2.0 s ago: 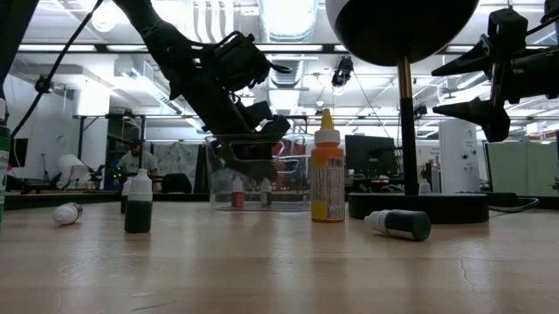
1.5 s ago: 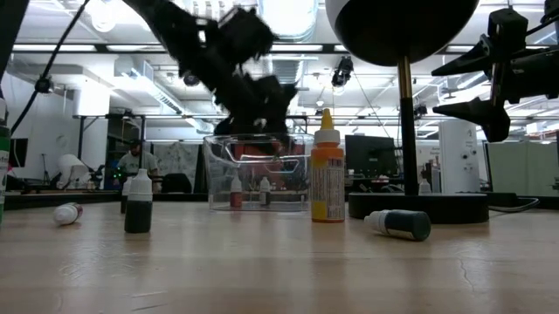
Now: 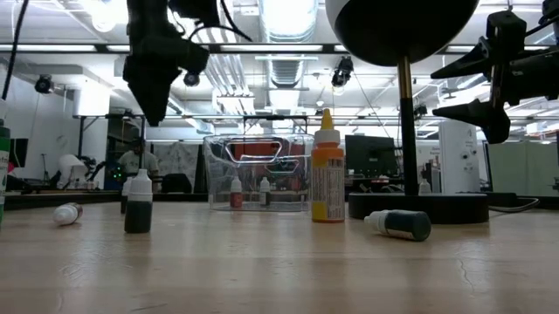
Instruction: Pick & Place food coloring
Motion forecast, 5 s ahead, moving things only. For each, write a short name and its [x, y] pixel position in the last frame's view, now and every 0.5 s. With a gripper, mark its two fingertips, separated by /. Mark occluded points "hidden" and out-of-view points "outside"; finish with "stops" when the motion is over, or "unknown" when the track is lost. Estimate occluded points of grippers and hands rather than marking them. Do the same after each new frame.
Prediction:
dark food coloring bottle: [128, 195] [128, 195] [128, 195] [128, 195] [128, 195] [133, 188] [148, 138] [161, 71] [196, 79] [231, 87] [245, 121]
robot's left gripper: [153, 125]/[157, 122] [137, 149]/[141, 150] [124, 178]/[127, 180] [125, 185]/[127, 188] [126, 187]/[127, 189] [132, 182]/[133, 183] [147, 130]/[148, 129] [159, 66]/[160, 65] [188, 65]/[189, 63] [228, 86]/[229, 84] [245, 119]/[246, 118]

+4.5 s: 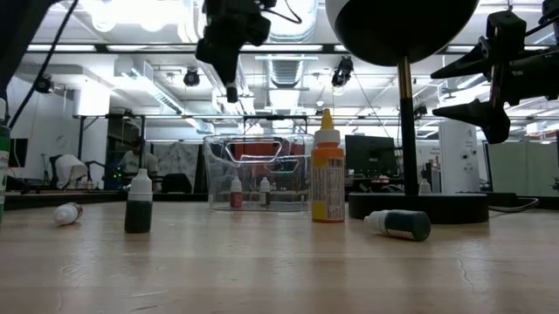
dark food coloring bottle: [231, 87] [245, 121] [253, 149] [251, 171] [251, 186] [251, 191] stops
robot's left gripper: [228, 86]/[229, 84] [245, 119]/[246, 118] [250, 147]/[251, 146] [247, 168]/[248, 168] [248, 183]/[249, 183] [247, 183]/[250, 184] [242, 156]/[252, 154] [214, 100]/[224, 90] [151, 92]/[154, 78] [118, 112]/[120, 97] [123, 120]/[119, 102]

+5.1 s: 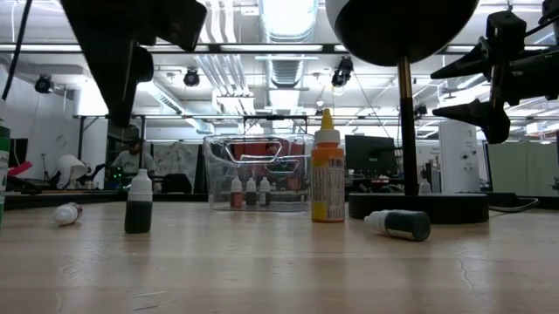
dark green food coloring bottle: [139, 201] [139, 201] [139, 201] [139, 201] [140, 201] [155, 177] [183, 118] [211, 60] [222, 53] [246, 75] [262, 120]
robot's left gripper: [119, 120]/[111, 102] [128, 154]/[101, 144] [150, 170]/[120, 168] [154, 189]/[125, 192] [152, 189]/[132, 191] [143, 192]/[136, 193] [168, 143]/[165, 142] [212, 53]/[211, 49] [217, 49]/[217, 46] [245, 78]/[245, 76] [262, 122]/[263, 121]

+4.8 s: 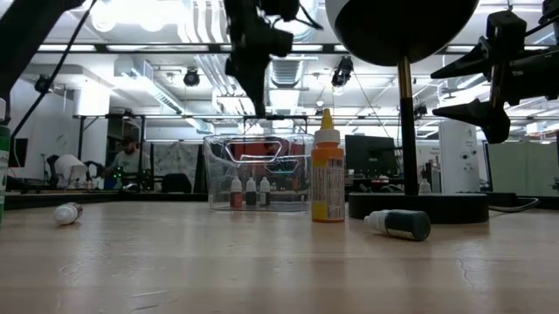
dark green food coloring bottle: [259, 103] [267, 146] [266, 175] [264, 188] [266, 191] stops
robot's left gripper: [257, 105]/[258, 104] [266, 145]/[267, 145] [264, 171]/[265, 171] [259, 191]/[260, 191] [260, 187]/[263, 188] [262, 170]/[268, 171] [252, 127]/[262, 124] [215, 99]/[225, 90] [182, 82]/[177, 68] [169, 73]/[147, 58] [178, 86]/[147, 74]

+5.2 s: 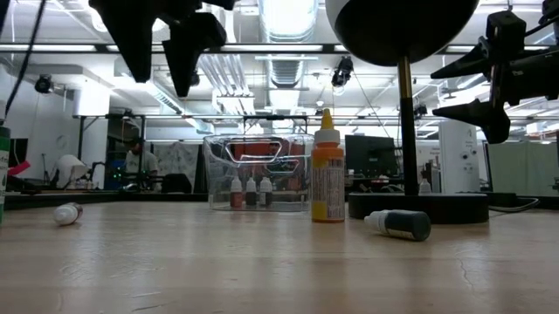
robot's left gripper: [178, 92]/[143, 82] [164, 122]/[117, 119] [131, 155]/[70, 161] [96, 181]/[15, 186] [85, 194]/outside [73, 200]/outside [69, 212]/outside [79, 215]/outside [94, 217]/[10, 224] [98, 220]/[37, 225] [88, 222]/[42, 226]

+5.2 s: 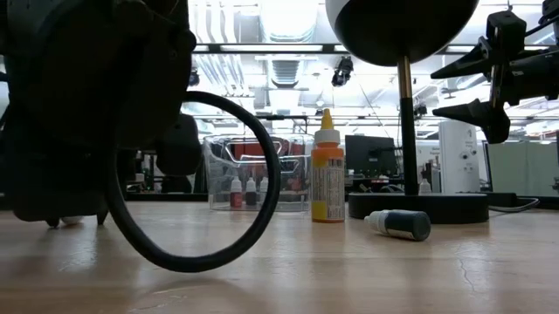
brown food coloring bottle: [73, 214] [86, 214] [93, 190] [97, 130] [104, 65] [129, 34] [183, 28] [241, 38] [262, 87] [275, 127] [285, 155]
robot's left gripper: [86, 222]/[51, 226] [87, 215]/[74, 217] [95, 189]/[85, 190] [107, 124]/[98, 123] [122, 50]/[116, 47] [143, 27]/[141, 23] [200, 17]/[200, 13] [247, 33]/[249, 31] [266, 84]/[268, 83] [271, 136]/[273, 135] [286, 156]/[288, 155]

